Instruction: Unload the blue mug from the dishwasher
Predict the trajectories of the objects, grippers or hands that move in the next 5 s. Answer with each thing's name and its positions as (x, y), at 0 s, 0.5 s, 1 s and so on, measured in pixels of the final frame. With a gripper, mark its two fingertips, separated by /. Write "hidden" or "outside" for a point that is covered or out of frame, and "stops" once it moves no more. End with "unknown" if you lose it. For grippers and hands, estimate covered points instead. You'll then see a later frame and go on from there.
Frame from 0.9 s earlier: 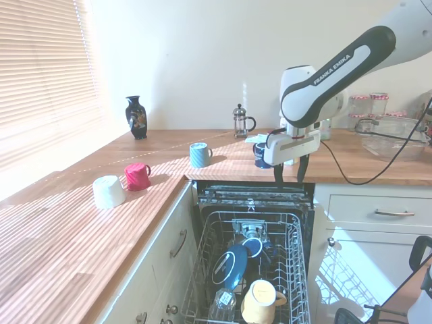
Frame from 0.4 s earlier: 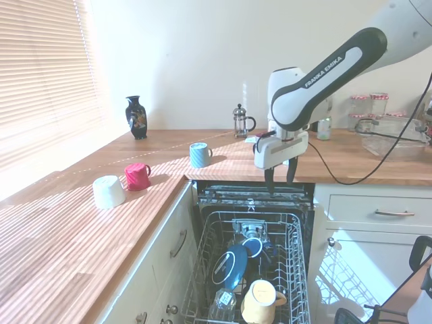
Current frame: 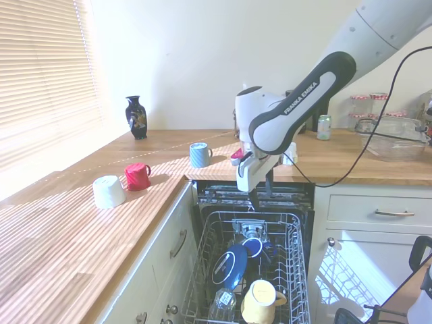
robot gripper: (257, 210)/(269, 196) (259, 232)/(266, 214) (268, 260)/(271, 240) (269, 262)/(271, 241) (271, 264)/(271, 243) (267, 273)/(268, 252) (270, 276)/(270, 255) (268, 275)/(269, 254) (267, 272)/(267, 256) (269, 271)/(269, 258) (263, 267)/(265, 254)

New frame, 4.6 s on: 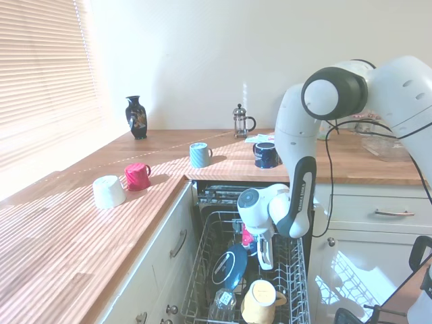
blue mug with white rim: (258, 251) (251, 247) (245, 243) (240, 227) (235, 198) (238, 166) (245, 158) (245, 155) (243, 158) stops
robot gripper: (269, 271)/(269, 259) (262, 266)/(264, 253) (255, 262)/(259, 247) (250, 244)/(256, 231) (244, 212)/(253, 201) (248, 176)/(256, 168) (255, 166)/(262, 159) (254, 164)/(261, 157) (250, 168)/(257, 160) (250, 171)/(256, 164) (248, 168)/(254, 161)

